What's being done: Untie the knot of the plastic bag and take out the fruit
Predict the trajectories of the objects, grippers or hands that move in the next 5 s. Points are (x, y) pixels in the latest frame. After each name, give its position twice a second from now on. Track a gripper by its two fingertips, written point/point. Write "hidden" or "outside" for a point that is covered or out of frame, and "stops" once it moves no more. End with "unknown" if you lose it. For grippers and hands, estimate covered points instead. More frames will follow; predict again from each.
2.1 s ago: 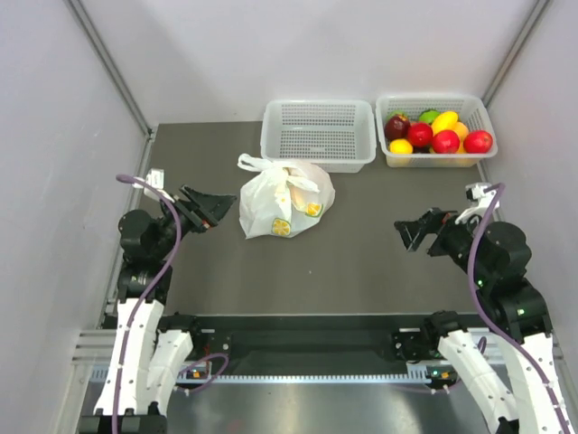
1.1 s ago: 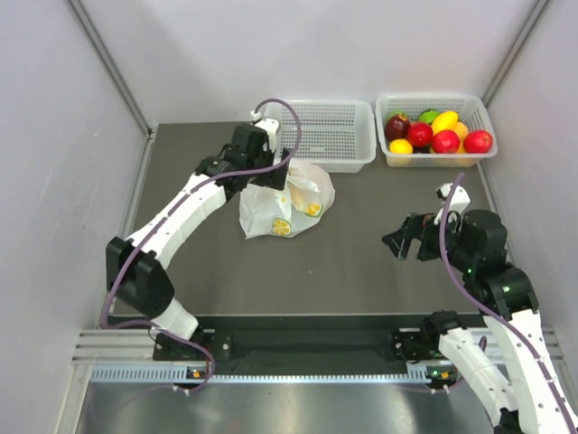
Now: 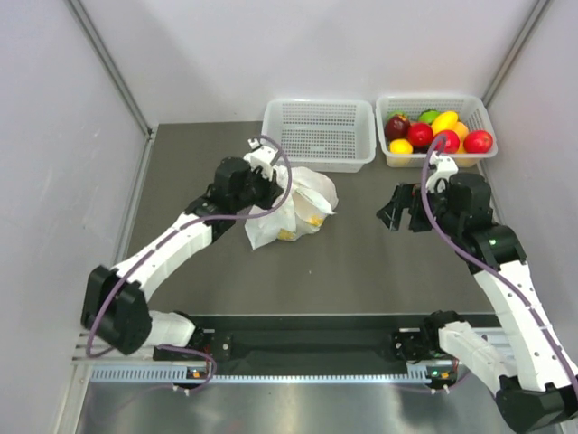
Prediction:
white plastic bag with citrus print: (289, 206) (305, 229) (308, 239) (309, 241) (309, 240) (312, 238) (320, 235) (336, 229) (331, 235) (324, 240) (324, 240)
robot's left gripper: (282, 190)/(282, 190) (298, 212)/(298, 212) (307, 228)/(307, 228) (307, 228)/(307, 228) (307, 227)/(307, 227) (309, 227)/(309, 227) (308, 226)/(308, 226) (282, 212)/(282, 212) (267, 200)/(288, 211) (313, 200)/(332, 225) (316, 230)/(329, 258)
robot's right gripper: (377, 213)/(408, 210) (349, 209)/(379, 195) (324, 216)/(351, 197) (325, 216)/(354, 201) (327, 218)/(356, 204) (327, 223)/(351, 211) (347, 197)/(347, 197) (387, 202)/(388, 203) (385, 223)/(385, 223) (370, 225)/(370, 225) (366, 227)/(366, 227)

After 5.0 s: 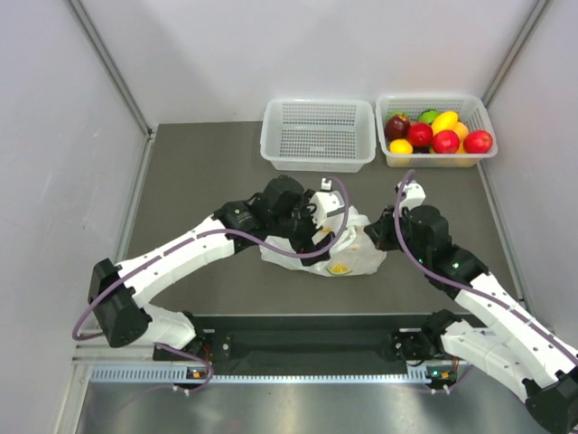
white plastic bag with citrus print: (324, 241) (326, 240) (332, 239) (331, 242) (327, 244) (322, 247) (322, 247) (319, 239) (317, 231) (315, 223) (316, 234)
yellow banana bunch: hidden hidden hidden hidden hidden hidden (329, 243) (326, 236) (323, 229) (321, 222) (317, 226)
robot's left gripper: (316, 229)/(329, 257) (316, 252)/(317, 254) (288, 234)/(288, 234) (287, 235)/(287, 235) (287, 246)/(287, 246) (284, 246)/(284, 246) (284, 246)/(284, 246) (277, 234)/(277, 234) (268, 238)/(270, 238) (262, 231)/(285, 241) (278, 199)/(307, 222)
robot's right gripper: (366, 227)/(366, 227) (366, 224)/(366, 224) (377, 220)/(381, 221) (366, 221)/(396, 220) (336, 216)/(367, 203) (323, 234)/(350, 216) (331, 243)/(351, 229) (327, 183)/(327, 183) (325, 177)/(325, 177) (339, 199)/(339, 199) (331, 204)/(331, 204)

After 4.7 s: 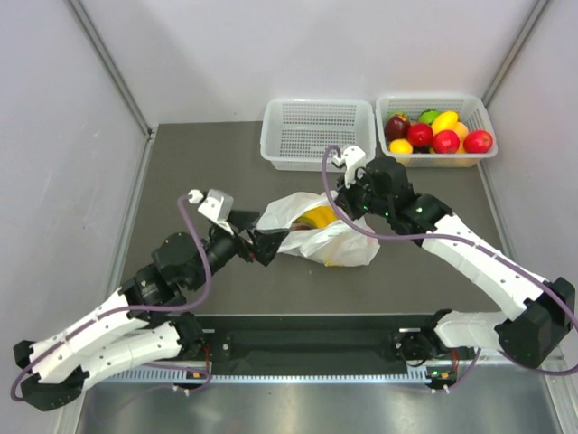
white plastic bag with citrus print: (319, 230) (313, 238) (309, 244) (307, 232) (274, 198) (279, 220) (288, 229) (292, 231) (292, 233) (291, 237) (290, 240)
orange fruit: hidden hidden hidden (331, 228) (297, 189) hidden hidden hidden hidden (288, 218) (289, 221)
yellow banana bunch: (318, 222) (316, 229) (312, 236) (300, 233) (269, 200) (259, 217) hidden hidden hidden hidden (267, 234)
dark red fruit: (302, 231) (298, 241) (295, 251) (294, 252) hidden (262, 243) hidden hidden hidden hidden hidden
robot's left gripper: (261, 214)/(288, 229) (284, 200)/(310, 226) (297, 198)/(309, 211) (285, 182)/(285, 182) (250, 145)/(250, 145) (254, 192)/(254, 192) (280, 233)/(280, 233) (290, 222)/(290, 222) stops
robot's right gripper: (335, 201)/(335, 201) (328, 205)/(329, 205) (324, 215)/(324, 215) (331, 205)/(335, 202) (329, 188)/(336, 184) (341, 210)/(357, 204) (343, 218)/(372, 207) (325, 275)/(342, 253) (303, 298)/(308, 290) (263, 330)/(267, 316) (291, 301)/(311, 271)

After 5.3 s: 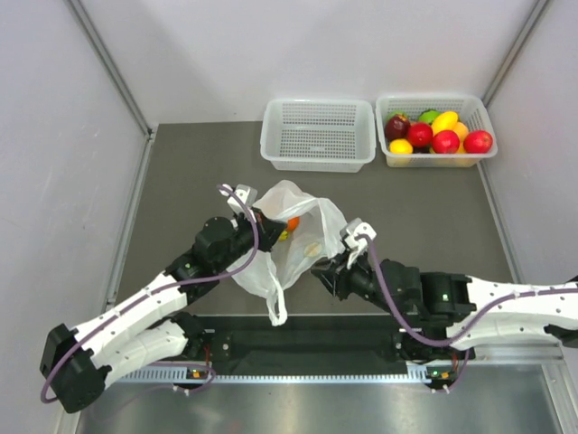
orange fruit: (289, 222) hidden (288, 222) hidden hidden hidden (297, 241) (307, 258) (323, 228) (347, 129) (342, 132)
robot's left gripper: (286, 223)/(286, 223) (282, 225)/(282, 225) (271, 217)/(271, 217) (281, 226)/(281, 226) (277, 232)/(277, 232) (274, 232)/(274, 232) (272, 227)/(272, 227) (273, 220)/(273, 220) (272, 217)/(272, 217) (274, 223)/(274, 223) (281, 225)/(281, 225)
robot's right gripper: (312, 267)/(316, 263) (285, 254)/(290, 251) (275, 227)/(304, 221) (267, 207)/(297, 208) (266, 209)/(292, 210) (281, 216)/(299, 215) (289, 246)/(304, 237) (297, 267)/(310, 255) (311, 256)/(318, 235) (342, 120)/(365, 115) (329, 126)/(348, 124)

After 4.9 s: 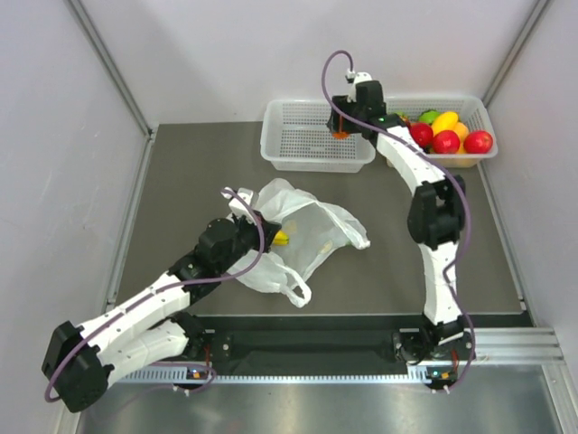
white plastic bag with citrus print: (293, 237) (293, 238) (290, 238) (284, 241) (284, 241) (283, 242) (280, 246) (281, 249) (283, 250) (282, 248) (280, 245)
orange fruit: (340, 128) (346, 149) (348, 151) (352, 155) stops
yellow banana bunch: (266, 238) (266, 238) (266, 238) (266, 238) (266, 238) (266, 238) hidden hidden (293, 259) (283, 248) (291, 246)
robot's left gripper: (280, 224)/(280, 224) (281, 225)/(281, 225) (271, 223)/(278, 225) (231, 183)/(265, 186) (229, 199)/(260, 197) (238, 219)/(265, 216) (260, 220)/(260, 220) (266, 208)/(266, 208) (267, 224)/(267, 224) stops
robot's right gripper: (331, 125)/(350, 123) (337, 146)/(355, 145) (335, 120)/(363, 119) (344, 162)/(376, 151) (344, 230)/(373, 210) (324, 279)/(346, 254) (313, 275)/(339, 254) (303, 256)/(331, 240) (297, 265)/(321, 246) (295, 254)/(306, 244) (310, 247)/(316, 242)

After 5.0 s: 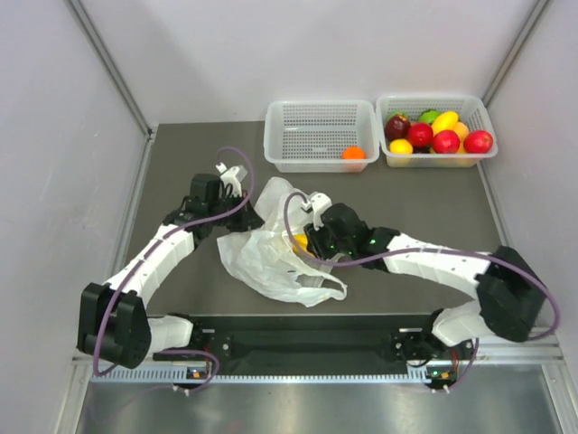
white plastic bag with citrus print: (280, 245) (279, 244) (283, 244) (288, 246) (291, 249) (292, 251) (294, 253) (293, 247) (288, 236) (280, 240) (279, 245)
yellow banana bunch: (292, 246) (322, 258) (333, 245) (327, 182) (327, 115) (323, 120) (320, 134) (317, 140) stops
robot's left gripper: (264, 223)/(264, 223) (254, 215)/(254, 215) (250, 212)/(250, 212) (253, 215)/(253, 215) (258, 220)/(258, 220) (261, 225)/(261, 225) (264, 226)/(264, 226) (267, 208)/(267, 208) (268, 204)/(268, 204) (261, 216)/(261, 216) (260, 224)/(260, 224)
robot's right gripper: (310, 247)/(316, 242) (344, 262)/(351, 257) (360, 258)/(367, 252) (355, 217)/(363, 212) (351, 131)/(360, 129) (341, 126)/(349, 125) (335, 129)/(361, 127) (352, 136)/(385, 132) (327, 247)/(352, 228) (296, 294)/(313, 275) (288, 295)/(292, 290)

